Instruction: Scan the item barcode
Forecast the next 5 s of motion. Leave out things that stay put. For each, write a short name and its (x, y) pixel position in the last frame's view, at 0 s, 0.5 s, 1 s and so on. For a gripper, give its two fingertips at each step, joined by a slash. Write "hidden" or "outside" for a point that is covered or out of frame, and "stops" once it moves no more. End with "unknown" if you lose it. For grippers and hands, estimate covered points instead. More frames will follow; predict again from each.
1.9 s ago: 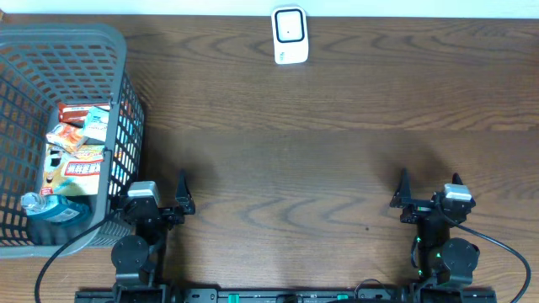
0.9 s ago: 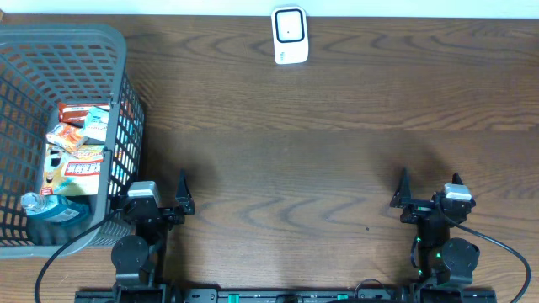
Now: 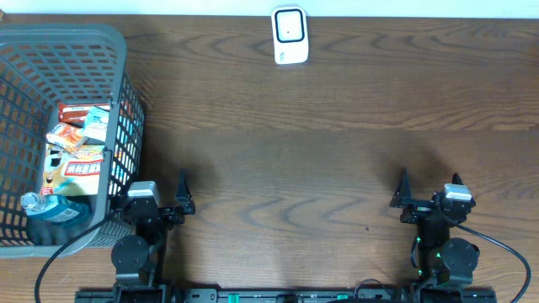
robot's left gripper: (137, 173)/(182, 171) (137, 173)/(182, 171) (146, 170)/(190, 173) (178, 168)/(218, 186) (180, 155)/(222, 186) (159, 90)/(211, 129) (140, 74)/(193, 92) (58, 105)/(107, 74) (27, 148)/(57, 102) (39, 211)/(49, 160) (38, 227)/(42, 179)

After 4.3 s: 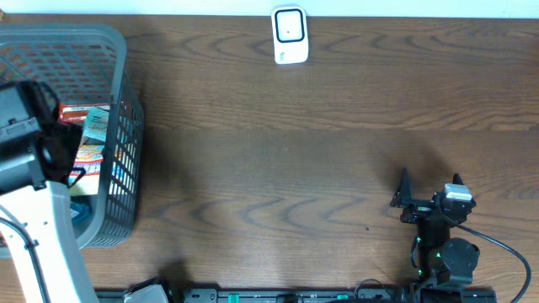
blue mouthwash bottle: (56, 208) (56, 208) (56, 208) (56, 208) (56, 208) (57, 208) (58, 207) (57, 207) (55, 206) (58, 195) (86, 170)
robot's left gripper: (41, 191)/(60, 142) (38, 227)/(42, 177) (44, 222)/(49, 178) (37, 226)/(41, 183) (37, 227)/(39, 184) (44, 229)/(45, 188) (44, 225)/(44, 189) (43, 223)/(43, 188) (39, 215)/(39, 196) (44, 204)/(45, 190) (12, 172)/(9, 153)

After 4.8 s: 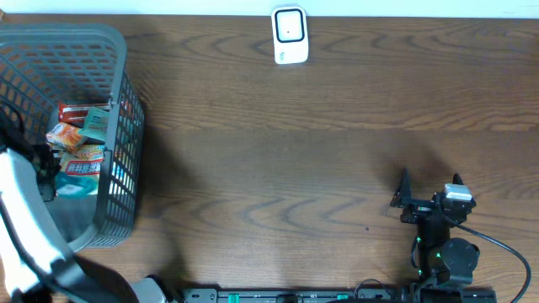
blue mouthwash bottle: (61, 183) (116, 156) (171, 129) (234, 113) (288, 133) (286, 139) (285, 142) (284, 145) stops
robot's left gripper: (40, 188)/(40, 172) (6, 154)/(1, 136) (96, 114)/(94, 97) (219, 109)/(228, 96) (276, 120)/(290, 116) (281, 122)/(295, 122) (279, 125)/(293, 125) (280, 129)/(294, 128) (273, 133)/(292, 127) (264, 134)/(296, 127) (260, 136)/(298, 128)

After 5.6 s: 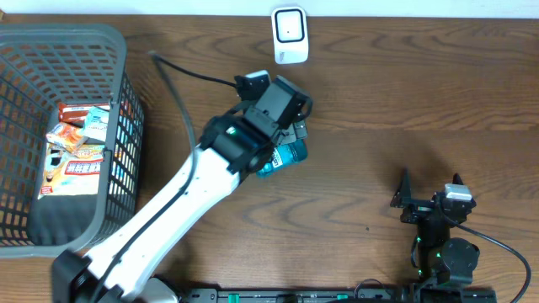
yellow snack bag: (72, 170) (72, 170) (72, 170) (72, 170) (72, 170) (69, 161) (64, 147) (39, 124) (88, 81) (269, 75) (289, 95)
robot's left gripper: (249, 124)/(293, 115) (195, 103)/(246, 91) (39, 131)/(73, 85) (53, 182)/(65, 139) (79, 191)/(92, 156) (87, 182)/(92, 166) (78, 171)/(79, 170) (14, 135)/(15, 133) (103, 89)/(104, 88) (262, 83)/(263, 82) (319, 121)/(320, 121)

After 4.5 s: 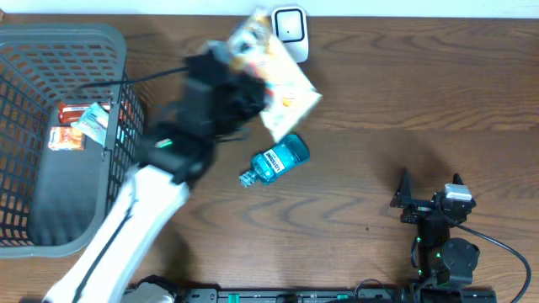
yellow snack bag: (269, 75) (289, 95) (309, 115) (328, 135) stops
light teal wipes packet: (98, 125) (98, 125) (98, 125) (98, 125) hidden (98, 125) (98, 125) hidden hidden hidden (30, 91)
robot's left gripper: (262, 83)/(263, 82) (319, 121)/(320, 121) (310, 129)/(338, 127) (276, 88)/(320, 91) (70, 93)/(120, 62) (20, 125)/(47, 80) (51, 149)/(68, 108) (87, 150)/(105, 117) (101, 142)/(113, 123) (108, 129)/(110, 127) (30, 98)/(32, 95)

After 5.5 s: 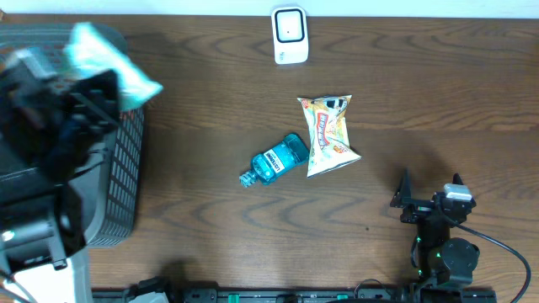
yellow snack bag: (328, 135) (328, 135) (328, 134) (324, 130) (307, 122) (302, 121) stops
light teal wipes packet: (109, 69) (282, 106) (344, 151) (351, 173) (335, 164) (341, 170) stops
robot's left gripper: (124, 75)/(127, 74) (283, 112)/(285, 112) (349, 152)/(352, 152) (353, 177)/(355, 177) (329, 161)/(331, 161) (326, 154)/(350, 157) (192, 43)/(233, 39) (30, 97)/(68, 62) (32, 131)/(71, 115) (48, 135)/(87, 129) (61, 136)/(87, 133)

